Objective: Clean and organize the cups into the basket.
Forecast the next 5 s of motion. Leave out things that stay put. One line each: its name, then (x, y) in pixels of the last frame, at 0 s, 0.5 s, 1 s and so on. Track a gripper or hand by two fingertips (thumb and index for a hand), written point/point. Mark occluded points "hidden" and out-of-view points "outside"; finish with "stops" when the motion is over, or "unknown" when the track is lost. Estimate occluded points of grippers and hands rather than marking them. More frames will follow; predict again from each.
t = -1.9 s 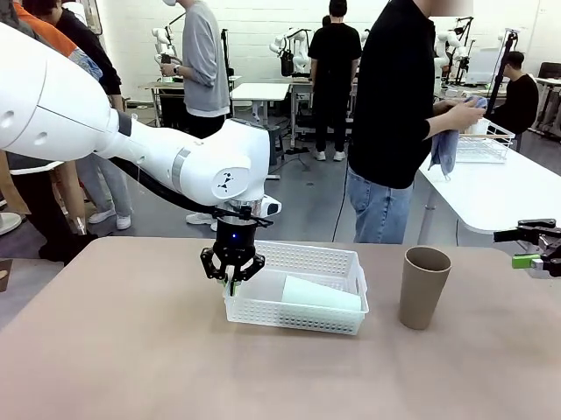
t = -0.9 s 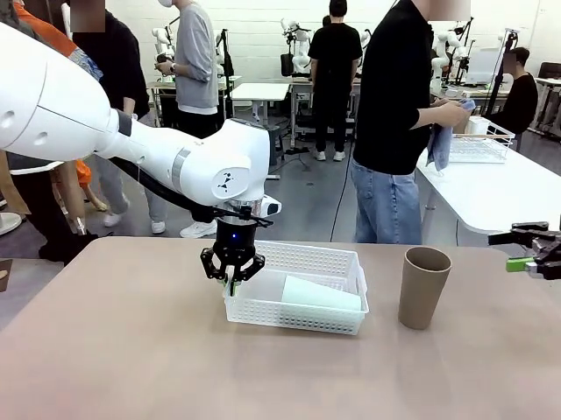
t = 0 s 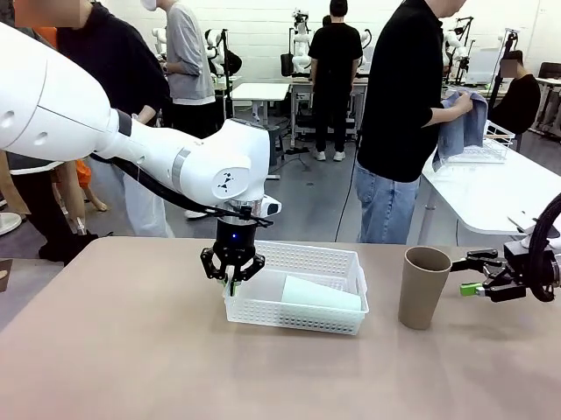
brown cup: (424, 287) (424, 287) (424, 287) (424, 287) (420, 287) (417, 286) (419, 278) (440, 244) (456, 215) (450, 213) (447, 217)
blue cloth: (461, 125) (476, 129) (480, 113) (481, 119) (479, 118) (477, 119) (476, 120) (475, 119) (476, 118) (478, 121) (474, 122)
hand on the left: (466, 93)/(472, 101) (480, 87)/(489, 95) (479, 90)/(494, 99) (481, 92)/(494, 103) (480, 90)/(493, 100) (479, 90)/(492, 99) (479, 93)/(490, 104) (480, 92)/(491, 101) (481, 91)/(492, 100) (481, 93)/(493, 104) (481, 97)/(488, 106)
robot's right gripper: (450, 269)/(461, 290) (450, 269)/(461, 290) (439, 277)/(452, 303) (424, 281)/(438, 308) (414, 284)/(430, 310) (401, 286)/(417, 311) (400, 297)/(403, 301) (410, 272)/(419, 289) (441, 218)/(444, 232) (431, 223)/(430, 239) (434, 224)/(432, 239)

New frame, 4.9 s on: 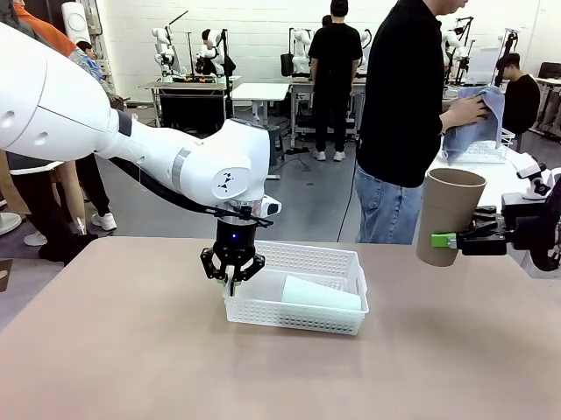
brown cup: (448, 216) (428, 219) (357, 225) (340, 248) (338, 245) (337, 243) (334, 244) (324, 244) (315, 242) (312, 245) (317, 252)
robot's right gripper: (433, 224)/(432, 240) (414, 227)/(413, 249) (359, 232)/(359, 257) (346, 253)/(348, 278) (348, 248)/(349, 271) (347, 247)/(348, 270) (345, 248)/(346, 272) (330, 242)/(330, 264) (326, 245)/(326, 265) (320, 248)/(319, 268) (324, 255)/(323, 274)

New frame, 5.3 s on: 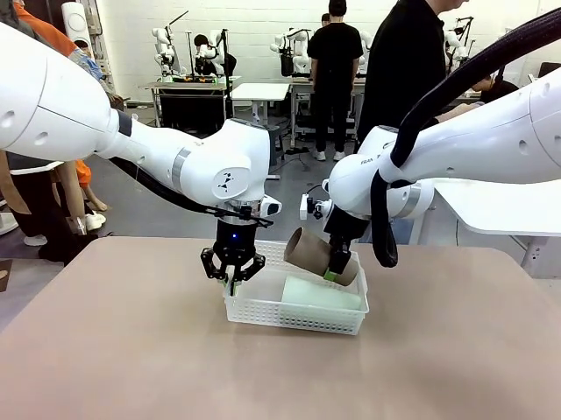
brown cup: (320, 256) (317, 270) stops
brown cup: hidden hidden hidden hidden (458, 116) (463, 127) (448, 186) (429, 258) (423, 281) stops
blue cloth: hidden hidden hidden hidden (479, 129) (483, 134) (481, 139) (476, 141) (473, 138) (464, 136) (452, 134)
hand on the left: (474, 104)/(485, 107) (474, 104)/(485, 107) (474, 104)/(485, 107) outside (483, 89)/(496, 102) (482, 107)/(496, 117) (447, 171)/(462, 181) (425, 238)/(421, 246) (458, 191)/(455, 199) (471, 137)/(479, 146) (459, 119)/(469, 129)
hand on the right: outside outside outside outside outside (469, 111)/(479, 115) (474, 114)/(482, 124) (477, 115)/(482, 130) (471, 113)/(476, 128) (462, 110)/(467, 122) (451, 107)/(458, 115)
robot's right gripper: (328, 259)/(327, 278) (331, 259)/(329, 281) (330, 252)/(328, 275) (370, 212)/(374, 239) (461, 230)/(473, 261) (484, 241)/(499, 266) (484, 238)/(498, 262) (484, 238)/(498, 262) (484, 238)/(498, 262) (483, 240)/(497, 264) (453, 263)/(462, 284)

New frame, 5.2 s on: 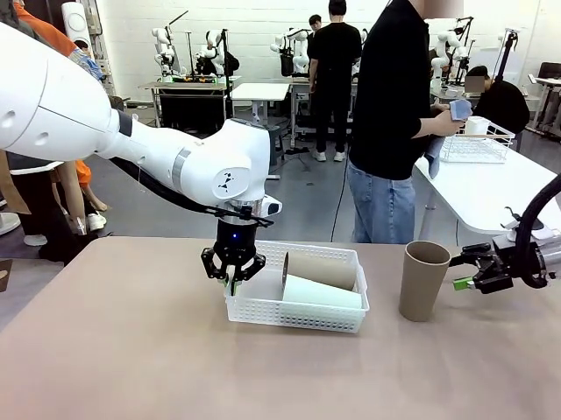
brown cup: (423, 281) (423, 281) (423, 281) (423, 281) (423, 281) (421, 281) (419, 283) (424, 280) (438, 257) (453, 233) (458, 225)
blue cloth: (447, 134) (438, 134) (442, 135) (452, 141) (466, 150) (471, 150) (483, 142) (518, 129) (508, 150) (499, 171) (498, 183)
hand on the left: (454, 112)/(465, 123) (445, 112)/(455, 124) (451, 112)/(463, 123) (469, 114)/(481, 121) (492, 111)/(502, 117) (510, 116)/(517, 122) (532, 125)/(537, 134) (553, 102)/(558, 109) (540, 138)/(547, 143) (526, 174)/(536, 176) (498, 182)/(507, 185)
hand on the right: (447, 106)/(454, 112) (439, 106)/(446, 112) (443, 106)/(450, 112) (461, 103)/(469, 109) (484, 95)/(493, 104) (488, 96)/(496, 103) (489, 101)/(502, 99) (506, 87)/(513, 82) outside outside outside
robot's right gripper: (447, 264)/(455, 285) (437, 269)/(447, 290) (435, 279)/(451, 302) (426, 281)/(443, 305) (422, 281)/(439, 305) (411, 282)/(429, 306) (410, 291)/(418, 301) (411, 290)/(420, 303) (426, 261)/(441, 282) (446, 226)/(457, 243) (445, 231)/(456, 247)

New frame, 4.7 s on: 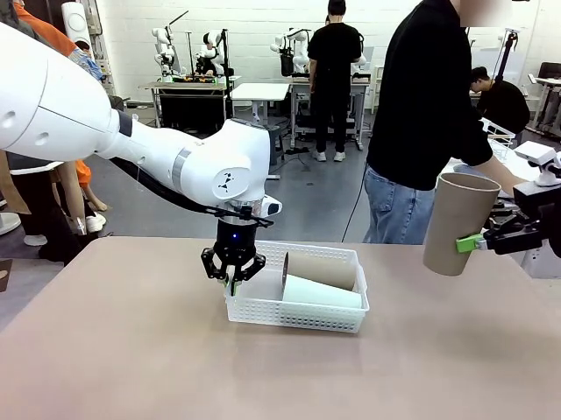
brown cup: (458, 223) (458, 226) (381, 216) (362, 226) (343, 236) (335, 240) (334, 252) (326, 259) (325, 262) stops
blue cloth: (495, 179) (500, 186) (507, 189) stops
hand on the left: (521, 188)/(531, 190) (482, 178)/(491, 182) outside outside (501, 179)/(513, 186) (456, 182)/(461, 188) (424, 219)/(429, 222) (419, 230)/(424, 233) (419, 233)/(426, 236) (419, 236)/(427, 240) (414, 235)/(425, 240)
robot's right gripper: (446, 229)/(457, 245) (444, 231)/(455, 249) (378, 222)/(385, 245) (356, 242)/(361, 262) (342, 241)/(346, 260) (343, 241)/(346, 260) (342, 251)/(346, 271) (336, 257)/(339, 277) (336, 255)/(339, 278) (337, 249)/(340, 272) (400, 193)/(407, 216)

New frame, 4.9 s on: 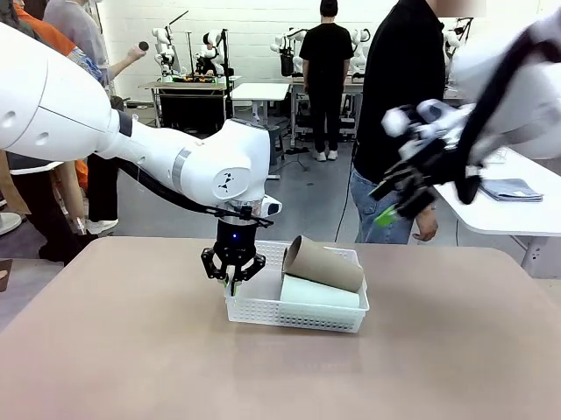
robot's right gripper: (379, 198)/(383, 221) (444, 229)/(454, 252) (443, 231)/(453, 254) (443, 231)/(453, 254) (443, 231)/(453, 254) (488, 230)/(511, 239) (550, 286)/outside outside outside outside outside

